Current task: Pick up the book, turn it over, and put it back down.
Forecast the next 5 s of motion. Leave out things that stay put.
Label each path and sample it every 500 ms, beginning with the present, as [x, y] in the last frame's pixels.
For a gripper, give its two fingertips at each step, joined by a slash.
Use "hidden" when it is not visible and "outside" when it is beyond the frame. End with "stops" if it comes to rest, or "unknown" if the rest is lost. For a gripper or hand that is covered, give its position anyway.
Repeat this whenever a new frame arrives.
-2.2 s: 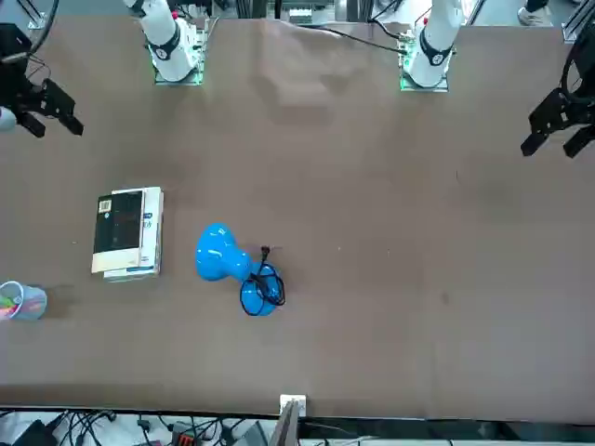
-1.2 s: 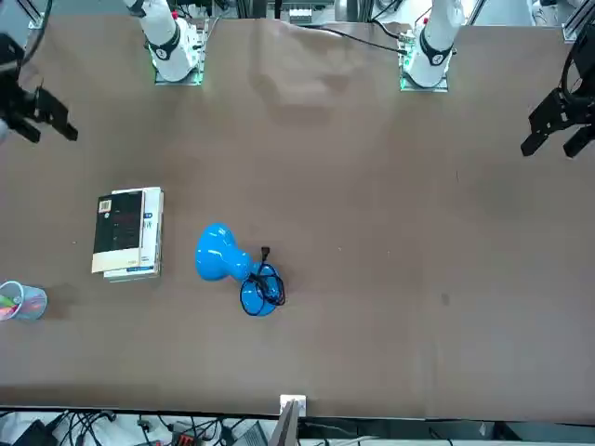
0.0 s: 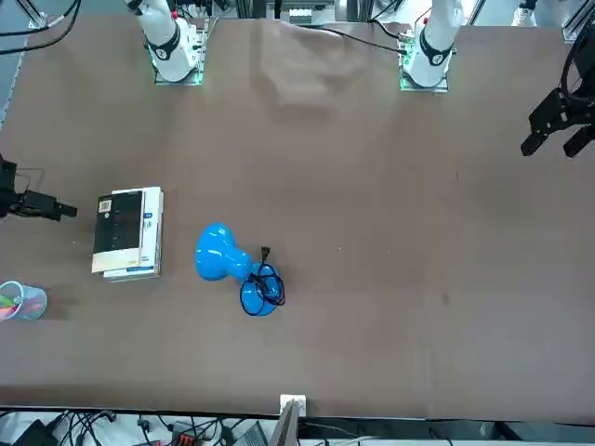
left gripper: [76, 212]/[59, 217] [76, 219]/[67, 222] [85, 224]/[81, 227] [95, 228]/[92, 231] stops

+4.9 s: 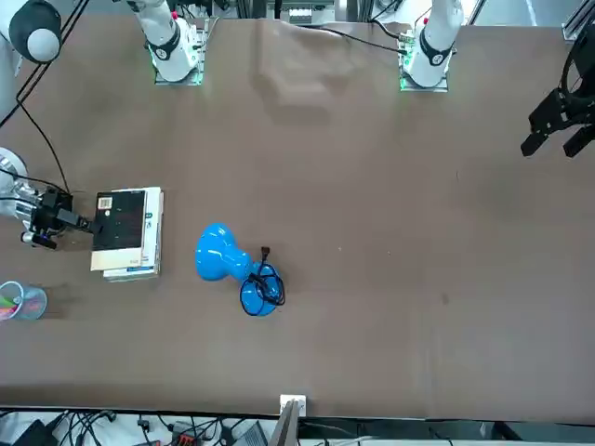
black book with cream band: [118, 230] [105, 230] [75, 219] [59, 221] [42, 223] [59, 222] [96, 223] [108, 225] [113, 227] [118, 228] [123, 228]
left gripper: [102, 228]/[99, 230] [86, 226]/[83, 229] [54, 216]/[51, 219] [44, 220]/[44, 221] [33, 224]/[36, 223] [55, 221]/[56, 220] [99, 221]/[95, 219] [113, 223]/[109, 221] [121, 224]/[117, 222] [127, 224]/[124, 222] [133, 224]/[130, 222]

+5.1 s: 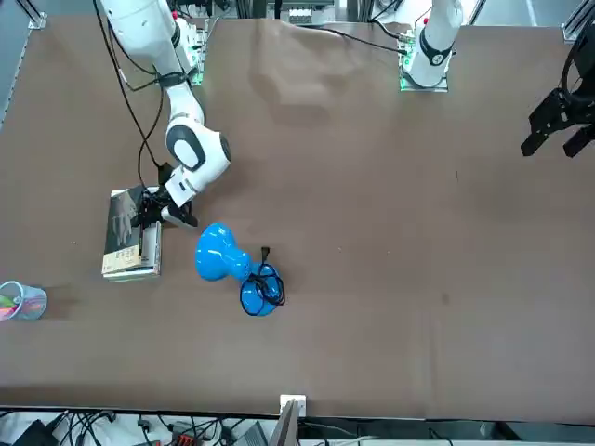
left gripper: [134, 224]/[131, 222] [136, 224]/[133, 222] [136, 224]/[133, 222] [136, 225]/[133, 222] [146, 228]/[130, 220] [149, 230]/[125, 219] [148, 231]/[121, 220] [149, 231]/[121, 221] stops

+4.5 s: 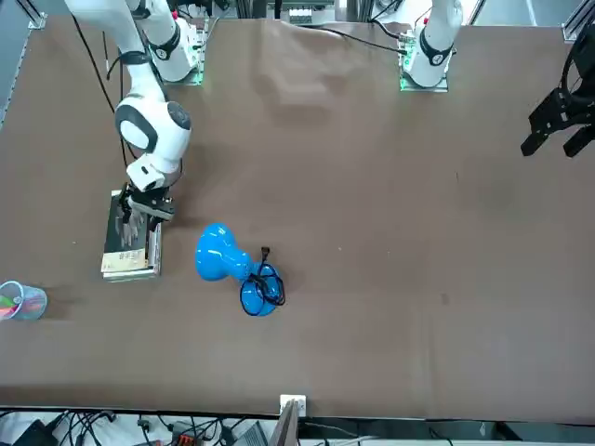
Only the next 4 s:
left gripper: [152, 229]/[124, 220] [153, 228]/[125, 220] [155, 228]/[126, 220] [157, 226]/[126, 219] [149, 213]/[116, 209] [122, 195]/[84, 192] [99, 171]/[60, 167] [79, 146]/[40, 141] [76, 123]/[37, 124]

